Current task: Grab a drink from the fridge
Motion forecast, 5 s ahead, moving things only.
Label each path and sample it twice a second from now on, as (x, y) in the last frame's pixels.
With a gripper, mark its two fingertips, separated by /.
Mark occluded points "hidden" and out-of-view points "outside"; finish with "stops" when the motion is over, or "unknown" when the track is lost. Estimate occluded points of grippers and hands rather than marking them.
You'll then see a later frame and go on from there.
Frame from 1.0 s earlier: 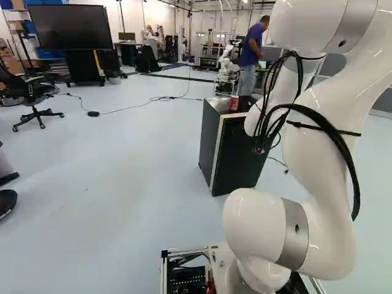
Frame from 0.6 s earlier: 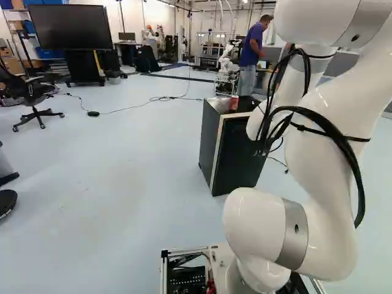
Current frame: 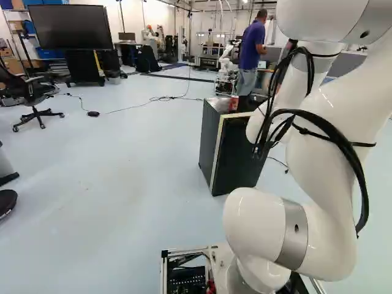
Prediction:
robot's right gripper: (232, 121)/(253, 125) (230, 112)/(251, 117) (230, 110)/(251, 114) (229, 109)/(248, 111) (227, 111)/(245, 112) (225, 109)/(242, 109) (224, 104)/(241, 104) (223, 102)/(240, 101) (222, 101)/(239, 100) (226, 99)/(233, 98) (227, 94)/(234, 93)

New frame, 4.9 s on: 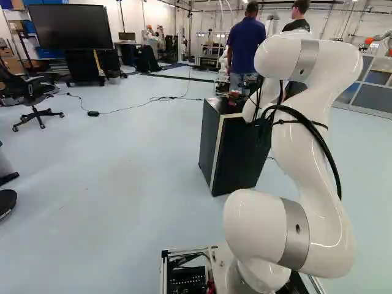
red drink can: (233, 98) (234, 94) (235, 90) (234, 88) (231, 89) (227, 91) (222, 96) (219, 107) (217, 118) (217, 128) (217, 134)
robot's right gripper: (227, 95)/(234, 94) (228, 89)/(235, 89) (229, 85)/(235, 85) (228, 85)/(235, 85) (225, 85)/(232, 85) (221, 87)/(228, 86) (215, 92)/(223, 92) (211, 102)/(220, 102) (209, 114)/(219, 114) (210, 125)/(219, 124) (210, 130)/(220, 130)

